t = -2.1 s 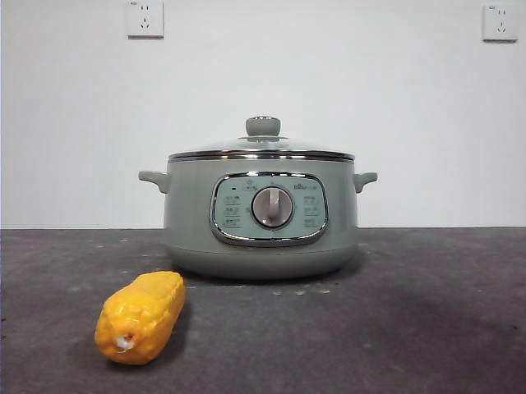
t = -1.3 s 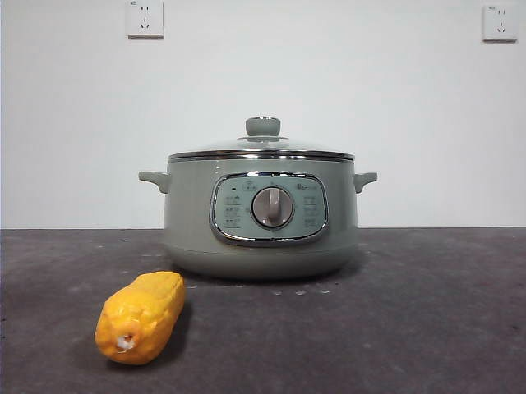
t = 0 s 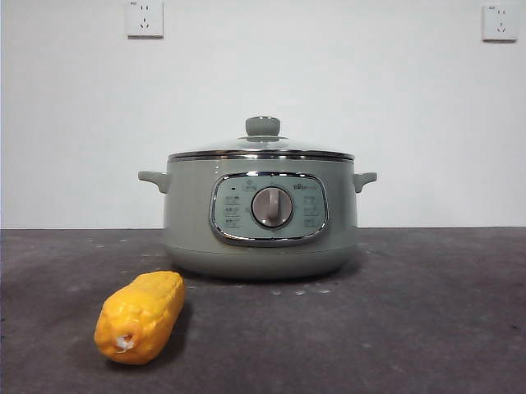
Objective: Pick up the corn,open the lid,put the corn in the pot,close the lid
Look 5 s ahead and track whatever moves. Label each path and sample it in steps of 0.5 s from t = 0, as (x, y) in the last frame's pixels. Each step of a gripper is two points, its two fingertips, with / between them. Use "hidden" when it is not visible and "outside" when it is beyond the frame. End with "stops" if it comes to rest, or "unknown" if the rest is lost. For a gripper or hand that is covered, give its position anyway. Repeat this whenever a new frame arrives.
yellow corn cob: (141, 318) (141, 318) (141, 318) (145, 317) (190, 238) (275, 2) hidden hidden hidden hidden hidden
left gripper: outside outside outside outside outside outside outside (233, 92)/(282, 78) (239, 131)/(287, 122) (245, 135)/(293, 128) (247, 135)/(280, 134)
right gripper: outside (223, 4)/(309, 80) (107, 182)/(232, 223) (98, 303)/(213, 303) (119, 324)/(184, 310) outside outside outside outside outside outside

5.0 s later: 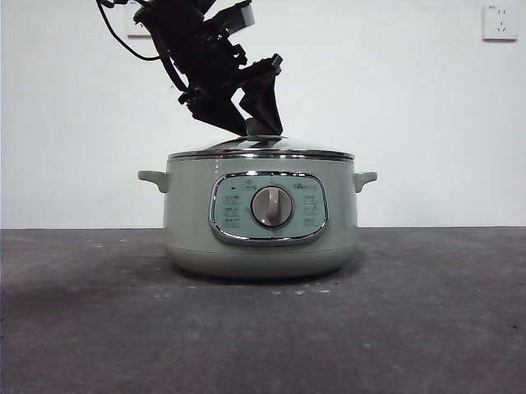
yellow corn cob: hidden hidden hidden hidden hidden hidden (318, 19) (258, 126) hidden hidden hidden
glass pot lid with knob: (261, 144) (261, 144) (262, 140) (262, 118) (214, 72) (142, 20) (89, 21) (53, 1) (49, 1) (54, 1) (78, 11)
left gripper: (247, 135)/(280, 134) (248, 135)/(280, 134) (249, 128)/(282, 127) (246, 100)/(281, 97) outside outside outside outside outside outside outside
right gripper: outside outside outside outside outside outside (291, 19)/(336, 20) (240, 133)/(270, 131) (246, 199)/(275, 199) (245, 148)/(293, 157) (246, 98)/(307, 115)

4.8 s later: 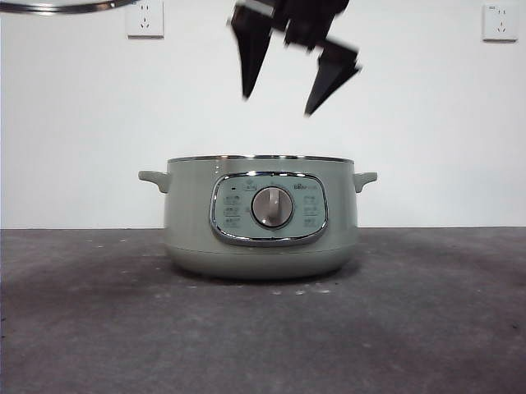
glass pot lid with knob: (58, 2) (105, 24) (212, 72) (242, 113) (261, 140) stops
left gripper: outside outside (194, 47)/(232, 43) (225, 95)/(261, 92) (246, 127)/(280, 125) (246, 133)/(280, 131) (244, 135)/(279, 133) (244, 135)/(280, 132) (243, 136)/(282, 132) (223, 84)/(264, 69) outside

